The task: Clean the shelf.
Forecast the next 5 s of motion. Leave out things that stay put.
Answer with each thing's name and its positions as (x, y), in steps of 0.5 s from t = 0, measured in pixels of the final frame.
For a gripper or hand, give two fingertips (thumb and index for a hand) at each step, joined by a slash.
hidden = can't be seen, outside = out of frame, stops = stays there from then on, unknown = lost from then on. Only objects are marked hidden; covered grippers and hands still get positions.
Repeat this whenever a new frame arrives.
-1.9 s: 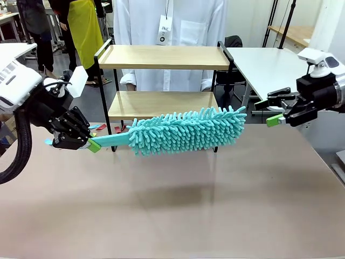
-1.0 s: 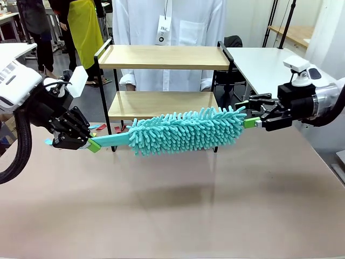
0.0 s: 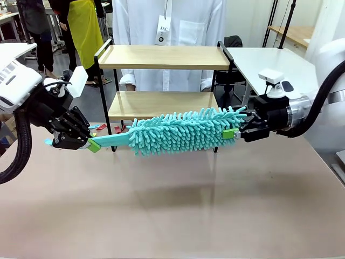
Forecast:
teal microfiber duster: (169, 134) (169, 133) (169, 132) (169, 132) (169, 133) (169, 133) (169, 134) (169, 134) (170, 91) (222, 48) (280, 11)
robot's left gripper: (98, 149)/(99, 146) (98, 149)/(99, 146) (98, 149)/(99, 145) (98, 149)/(99, 145) (93, 155)/(98, 135) (84, 146)/(92, 125) (30, 117)/(43, 97) (11, 116)/(27, 94) (8, 117)/(24, 96) stops
robot's right gripper: (213, 120)/(222, 134) (209, 126)/(210, 129) (208, 124)/(212, 128) (209, 125)/(211, 127) (209, 125)/(211, 128) (209, 126)/(211, 128) (209, 126)/(211, 128) (209, 126)/(211, 128) (220, 87)/(222, 90) (256, 36)/(257, 39) (324, 12)/(321, 14)

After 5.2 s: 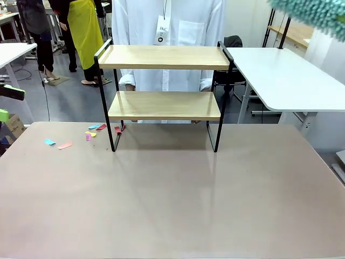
teal microfiber duster: (312, 5) (324, 21) (318, 53) (312, 78) (310, 81) (310, 81) (310, 81) (310, 81) (310, 80) (310, 81) (313, 77)
hand on the right: (197, 112)/(194, 122) (197, 112)/(194, 122) (197, 112)/(194, 122) (197, 112)/(194, 122) (197, 112)/(194, 122) (236, 109)/(228, 122) (287, 57)/(275, 78) (285, 64)/(276, 79) (283, 64)/(276, 78) (282, 64)/(275, 78) (284, 61)/(276, 77)
robot's right gripper: outside outside outside/(344, 64) (334, 86)/(330, 86) (334, 87)/(330, 86) (334, 87)/(330, 86) (334, 87)/(330, 86) (335, 86)/(329, 86) (340, 83)/(328, 82) outside outside

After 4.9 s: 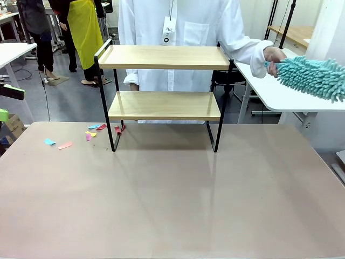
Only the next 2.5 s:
teal microfiber duster: (313, 77) (314, 77) (307, 81) (270, 97) (204, 112) hidden
hand on the right: (284, 61)/(276, 77) (285, 62)/(278, 77) (280, 67)/(273, 81) (249, 90)/(241, 98) (205, 105)/(208, 112) outside

